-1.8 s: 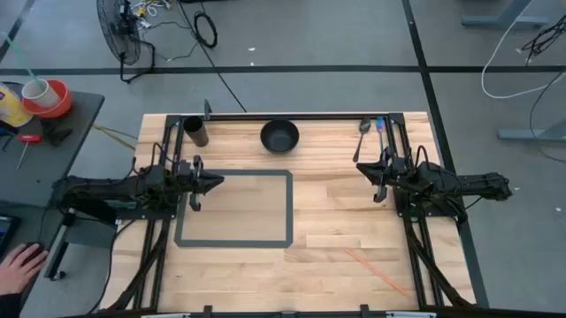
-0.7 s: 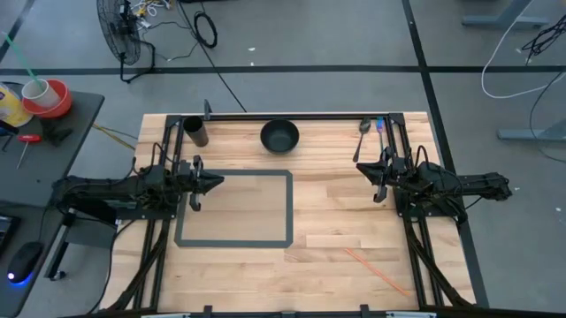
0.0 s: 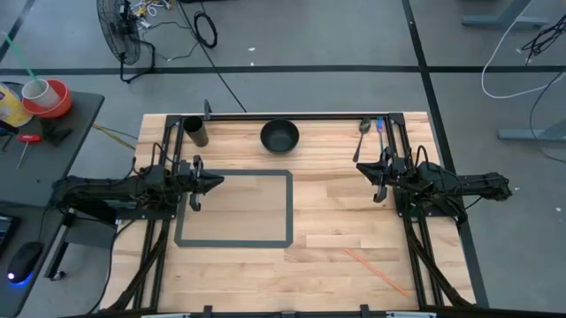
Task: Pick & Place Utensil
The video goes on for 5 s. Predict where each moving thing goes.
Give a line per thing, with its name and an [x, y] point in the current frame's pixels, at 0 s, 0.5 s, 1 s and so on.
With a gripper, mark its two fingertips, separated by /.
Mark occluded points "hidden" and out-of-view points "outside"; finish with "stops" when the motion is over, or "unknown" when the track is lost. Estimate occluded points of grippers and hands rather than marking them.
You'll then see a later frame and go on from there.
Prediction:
black bowl: [279, 136] [279, 136] [279, 136] [279, 136] [279, 136] [279, 136] [279, 136] [275, 137] [258, 156] [240, 190] [234, 203]
robot's left gripper: [225, 178]/[225, 180] [223, 175]/[223, 176] [223, 169]/[223, 170] [259, 160]/[260, 163] [279, 154]/[278, 166] [280, 146]/[280, 156] [278, 148]/[278, 156] [279, 153]/[279, 153] [257, 174]/[258, 175] [243, 210]/[243, 210] [244, 217]/[244, 218]

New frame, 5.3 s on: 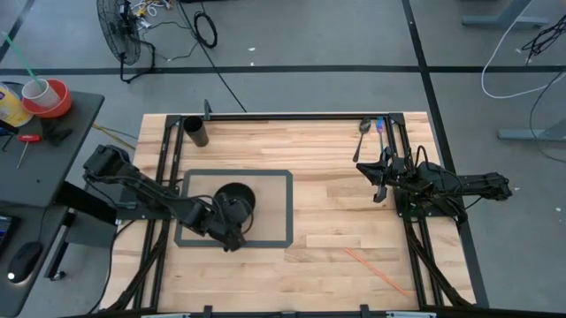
robot's left gripper: [243, 220]/[243, 221] [240, 222]/[240, 223] [239, 220]/[241, 225] [240, 199]/[246, 209] [220, 166]/[236, 176] [188, 150]/[210, 151] [185, 140]/[207, 136] [186, 134]/[207, 129] [185, 131]/[205, 124] [182, 126]/[200, 120] [189, 123]/[207, 120]

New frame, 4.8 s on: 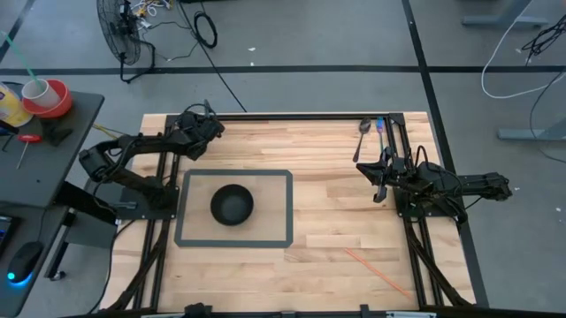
dark cup: [195, 130] [221, 135] [254, 151] [275, 167] [279, 171] [279, 174] [278, 176] [277, 178] [274, 180] stops
robot's left gripper: [182, 126]/[199, 120] [204, 121]/[222, 122] [253, 141]/[264, 156] [273, 158]/[281, 174] [277, 161]/[285, 177] [276, 164]/[284, 181] [275, 164]/[282, 181] [273, 167]/[281, 184] [270, 169]/[278, 188] [266, 172]/[274, 191] [268, 167]/[277, 186]

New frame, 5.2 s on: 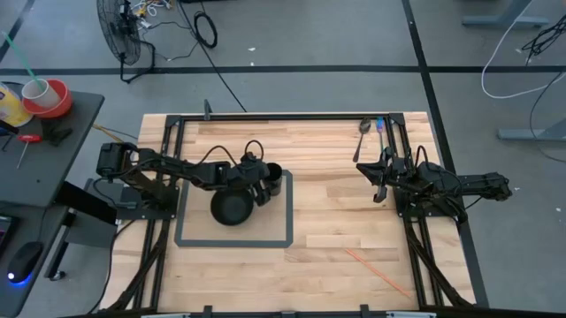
robot's left gripper: [269, 167]/[277, 186] [273, 164]/[280, 181] [273, 165]/[280, 183] [272, 166]/[279, 186] [268, 168]/[275, 187] [266, 168]/[273, 188] [253, 169]/[258, 190] [247, 175]/[254, 196] [242, 193]/[243, 219] [238, 205]/[236, 232] [238, 205]/[236, 232]
robot's right gripper: [356, 166]/[357, 165] [356, 166]/[357, 165] [356, 166]/[356, 165] [356, 166]/[356, 165] [356, 166]/[356, 165] [356, 166]/[356, 165] [356, 166]/[356, 165] [356, 166]/[356, 165] [356, 166]/[357, 164] [371, 152]/[371, 151] [342, 182]/[342, 182]

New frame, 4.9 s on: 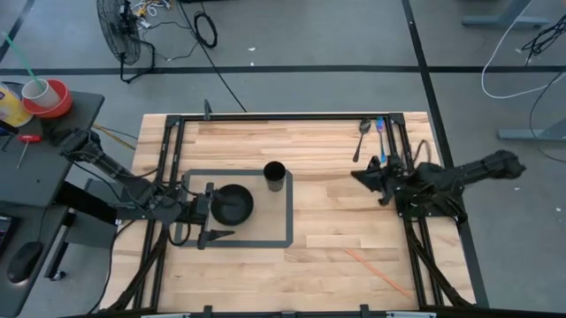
orange straw: [377, 272] [377, 272] [377, 272] [377, 272] [377, 272] [370, 267] hidden [282, 160] [271, 143] hidden hidden
robot's right gripper: [350, 174]/[350, 174] [334, 214]/[335, 214] [348, 246]/[353, 239] [348, 255]/[351, 247] [348, 254]/[349, 251] [342, 247]/[342, 247] [296, 201]/[296, 201] [280, 130]/[281, 130] [266, 130]/[266, 130] [262, 144]/[262, 143] [268, 146]/[269, 146]

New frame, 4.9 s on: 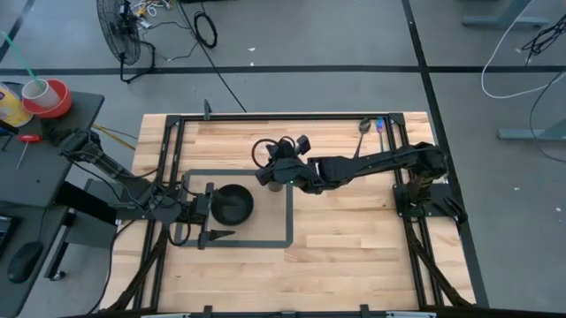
dark metal spoon: [361, 140] [361, 140] [361, 140] [361, 140] [361, 140] [360, 141] [359, 144] [358, 146] [351, 158] [327, 203] [307, 232]
robot's left gripper: [238, 205]/[236, 232] [238, 205]/[236, 232] [238, 205]/[236, 232] [238, 205]/[236, 232] [238, 205]/[236, 232] [238, 205]/[236, 232] [238, 205]/[236, 232] [238, 205]/[236, 232] [238, 206]/[236, 232] [241, 225]/[236, 252] [248, 248]/[239, 275]
robot's right gripper: [268, 145]/[268, 145] [265, 150]/[272, 144] [301, 141]/[314, 133] [334, 141]/[347, 138] [353, 139]/[364, 139] [360, 143]/[365, 144] [360, 145]/[363, 145] [356, 151]/[357, 152] [351, 162]/[352, 162] [331, 210]/[331, 210] [310, 252]/[310, 252]

